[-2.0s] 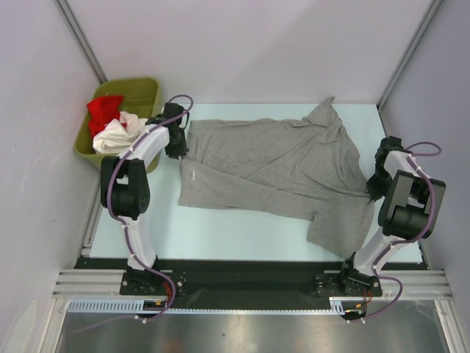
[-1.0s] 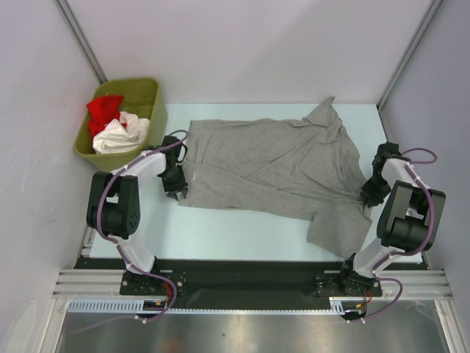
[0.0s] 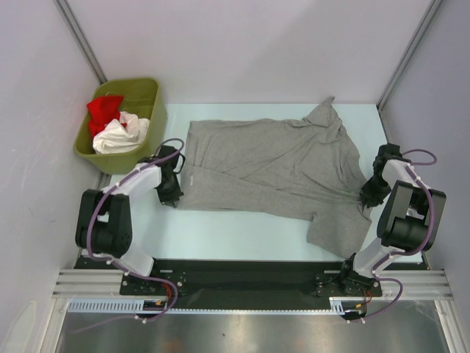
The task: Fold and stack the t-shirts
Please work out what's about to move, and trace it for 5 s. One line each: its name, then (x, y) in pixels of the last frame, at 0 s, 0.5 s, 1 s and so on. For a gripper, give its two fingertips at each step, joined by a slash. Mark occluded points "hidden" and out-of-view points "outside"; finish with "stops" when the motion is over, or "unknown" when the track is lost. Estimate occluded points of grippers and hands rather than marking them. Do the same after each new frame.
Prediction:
grey t-shirt: (286, 171) (284, 172) (284, 172) (284, 172) (284, 172) (283, 172) (282, 172) (281, 172) (273, 163) (267, 157) (267, 157)
robot's left gripper: (175, 206)/(175, 206) (165, 215)/(177, 210) (178, 215)/(186, 205) (177, 216)/(182, 208) (176, 214)/(180, 209) (168, 204)/(168, 204) (154, 177)/(154, 177) (159, 175)/(159, 175) (153, 165)/(153, 165) (157, 166)/(157, 166) (161, 170)/(161, 170)
robot's right gripper: (366, 203)/(370, 206) (362, 204)/(366, 207) (358, 205)/(362, 208) (357, 206)/(362, 209) (358, 206)/(363, 209) (350, 208)/(358, 213) (347, 196)/(363, 204) (314, 189)/(326, 192) (282, 151)/(295, 153) (333, 182)/(345, 188) (325, 207)/(335, 214)

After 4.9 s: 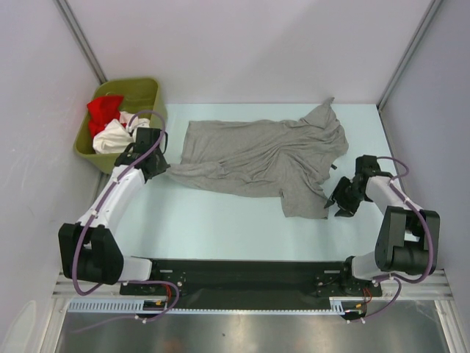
grey t-shirt: (267, 157) (267, 157) (271, 143) (275, 128) (279, 114) (279, 83) (278, 104) (275, 137) (270, 171) stops
robot's left gripper: (160, 168)/(160, 168) (161, 170)/(161, 170) (161, 172)/(161, 172) (162, 161)/(162, 161) (161, 75)/(161, 75) (152, 9)/(152, 9) (159, 44)/(159, 44) (171, 128)/(171, 128) (156, 211)/(158, 210) (159, 224)/(167, 215) (164, 221)/(169, 214)
robot's right gripper: (326, 207)/(335, 214) (323, 210)/(332, 216) (324, 213)/(327, 214) (343, 177)/(343, 177) (382, 70)/(382, 70) (418, 12)/(418, 12) outside (351, 119)/(351, 119) (358, 198)/(358, 198) (357, 203)/(357, 203) (357, 202)/(357, 202)

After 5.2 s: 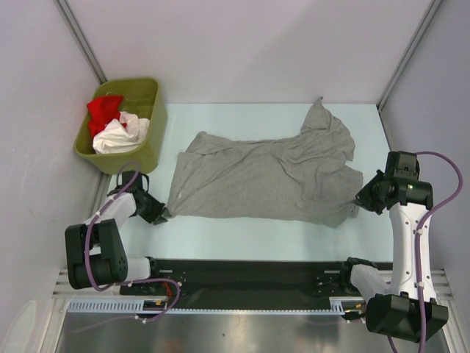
grey t-shirt: (270, 172) (271, 167) (286, 126) (297, 86) (295, 79) (270, 92) (245, 202) (255, 204) (273, 189) (277, 183) (274, 177)
robot's left gripper: (167, 220)/(169, 216) (164, 212)/(164, 212) (155, 100)/(155, 100) (157, 42)/(157, 42) outside outside outside (84, 26)/(84, 26) (180, 80)/(180, 80) (200, 87)/(200, 87) (195, 89)/(195, 89)
robot's right gripper: (357, 202)/(357, 202) (357, 195)/(357, 195) (410, 76)/(410, 76) outside outside outside outside outside (387, 89)/(387, 89) (377, 96)/(377, 96) (365, 83)/(365, 83)

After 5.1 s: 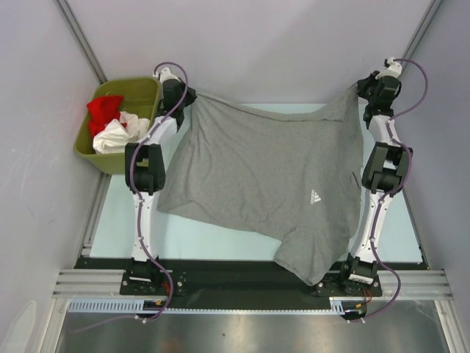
robot's left gripper: (193, 91)/(193, 91) (190, 92)/(190, 92) (189, 94)/(189, 94) (186, 100)/(189, 97) (176, 111)/(183, 106) (167, 176)/(171, 174) (171, 193)/(175, 192) (167, 195)/(172, 193) (169, 195)/(172, 193) stops
robot's right gripper: (360, 82)/(360, 82) (355, 83)/(355, 83) (356, 88)/(356, 88) (356, 93)/(358, 95) (349, 106)/(363, 120) (303, 168)/(318, 176) (317, 203)/(328, 211) (319, 207)/(329, 216) stops

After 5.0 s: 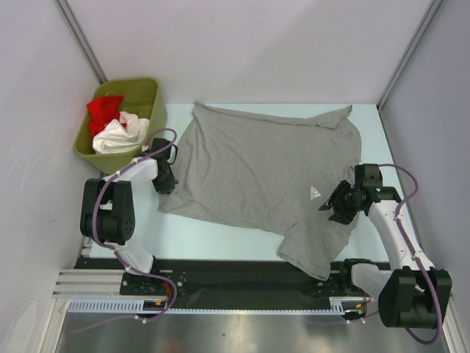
grey t-shirt: (272, 176) (271, 176) (269, 178) (267, 181) (264, 184) stops
robot's left gripper: (169, 192)/(169, 192) (166, 191)/(166, 191) (158, 201)/(158, 201) (152, 209)/(152, 209) (146, 224)/(146, 224) (149, 228)/(149, 228) (149, 226)/(149, 226) (147, 226)/(147, 226) (146, 226)/(146, 226) (140, 225)/(150, 217) (147, 226)/(157, 218)
robot's right gripper: (321, 209)/(329, 217) (321, 210)/(330, 218) (325, 215)/(334, 223) (327, 218)/(337, 227) (329, 220)/(340, 229) (340, 220)/(353, 233) (345, 224)/(356, 235) (363, 231)/(363, 231) (367, 217)/(368, 218) (348, 199)/(365, 211) (328, 207)/(346, 219)

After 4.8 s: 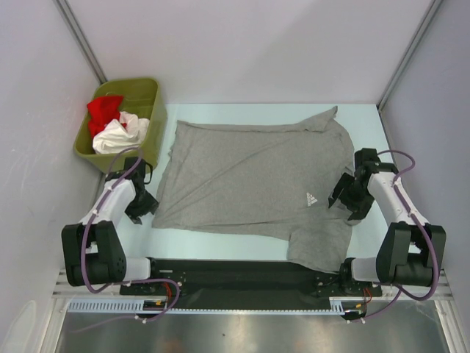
grey t-shirt: (266, 185) (266, 185) (266, 185) (266, 185) (266, 185) (266, 183) (266, 180) (266, 176) (266, 174) stops
robot's left gripper: (141, 222)/(151, 214) (153, 230)/(162, 222) (161, 223)/(161, 223) (159, 217)/(159, 217) (158, 216)/(158, 216) (158, 216)/(158, 216) (157, 216)/(157, 216) (155, 209)/(155, 209) (155, 205)/(155, 205) (158, 204)/(158, 204) (158, 204)/(158, 204)
robot's right gripper: (331, 207)/(348, 218) (332, 213)/(348, 226) (340, 213)/(357, 228) (348, 225)/(355, 232) (346, 229)/(353, 236) (344, 232)/(349, 237) (353, 234)/(353, 234) (367, 211)/(367, 211) (354, 203)/(354, 203) (356, 182)/(365, 188) (343, 192)/(351, 198)

